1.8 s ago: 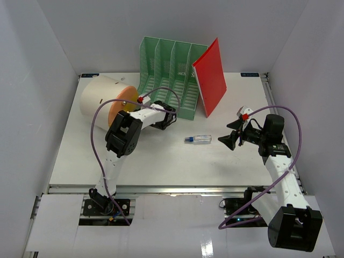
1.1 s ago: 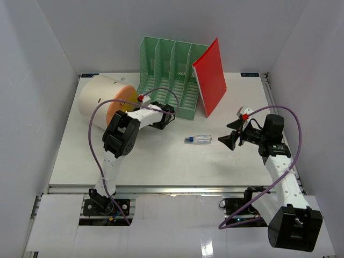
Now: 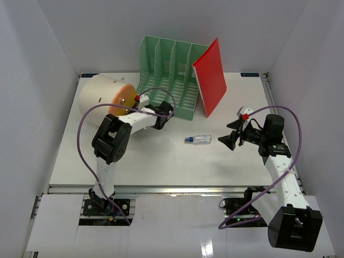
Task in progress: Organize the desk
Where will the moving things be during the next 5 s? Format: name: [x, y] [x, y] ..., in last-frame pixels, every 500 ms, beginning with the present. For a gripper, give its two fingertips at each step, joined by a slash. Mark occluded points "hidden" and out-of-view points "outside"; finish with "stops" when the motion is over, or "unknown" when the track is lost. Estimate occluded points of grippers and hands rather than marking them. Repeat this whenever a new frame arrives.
clear spray bottle with blue cap: [198, 140] [198, 140] [198, 140] [198, 140] [198, 140] [196, 139] hidden hidden [126, 123] stops
robot's left gripper: [132, 123]/[135, 121] [141, 133]/[149, 130] [154, 132]/[170, 130] [153, 139]/[167, 146] [138, 149]/[149, 155] [132, 152]/[140, 158] [123, 150]/[127, 157] [114, 148]/[117, 156] [119, 148]/[123, 154] [157, 149]/[158, 149] [151, 135]/[152, 135]
robot's right gripper: [218, 138]/[227, 125] [218, 138]/[226, 125] [210, 159]/[212, 140] [201, 150]/[199, 133] [200, 148]/[199, 134] [198, 142]/[197, 137] [150, 121]/[147, 115] [137, 121]/[132, 115] [145, 120]/[138, 106] [197, 131]/[199, 126] [213, 136]/[214, 133]

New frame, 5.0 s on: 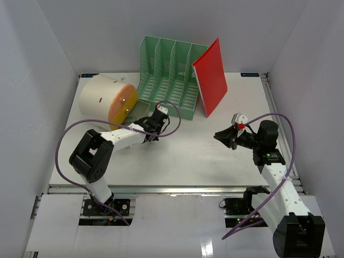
red folder: [211, 77] [211, 77] [211, 77] [211, 77] [211, 77] [211, 78] [213, 79] [214, 66] [208, 47] [191, 39] [189, 43]
grey drawer with metal knob: [132, 119] [126, 117] hidden hidden hidden [118, 114] [118, 114] hidden hidden hidden hidden
robot's left gripper: [150, 134]/[151, 134] [135, 124]/[150, 129] [129, 121]/[145, 126] [152, 112]/[167, 115] [186, 89]/[199, 91] [196, 82]/[208, 84] [202, 80]/[204, 80] [207, 78]/[209, 79] [197, 48]/[200, 49] [183, 45]/[186, 46] [182, 49]/[185, 50]
robot's right gripper: [214, 136]/[215, 133] [214, 135]/[215, 133] [217, 134]/[219, 131] [216, 137]/[221, 129] [218, 141]/[227, 125] stops

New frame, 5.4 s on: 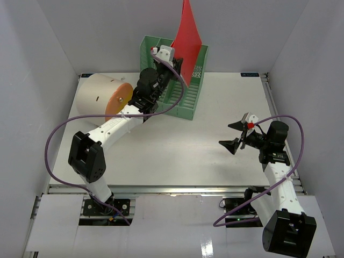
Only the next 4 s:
red folder: [187, 46] [186, 58] [187, 63] [191, 63] [190, 68] [196, 75] stops
robot's left gripper: [180, 58]/[183, 58] [177, 79]/[179, 80] [180, 73]/[182, 74] [185, 70]/[187, 70] [184, 77]/[186, 78] [180, 75]/[194, 82] [160, 87]/[176, 96] [153, 135]/[166, 144] [143, 138]/[155, 149]
robot's right gripper: [219, 140]/[228, 125] [219, 140]/[228, 125] [219, 141]/[228, 125] [219, 140]/[228, 125] [219, 140]/[228, 125] [220, 140]/[228, 125] [228, 132]/[241, 121] [237, 128]/[252, 120] [239, 136]/[256, 132]

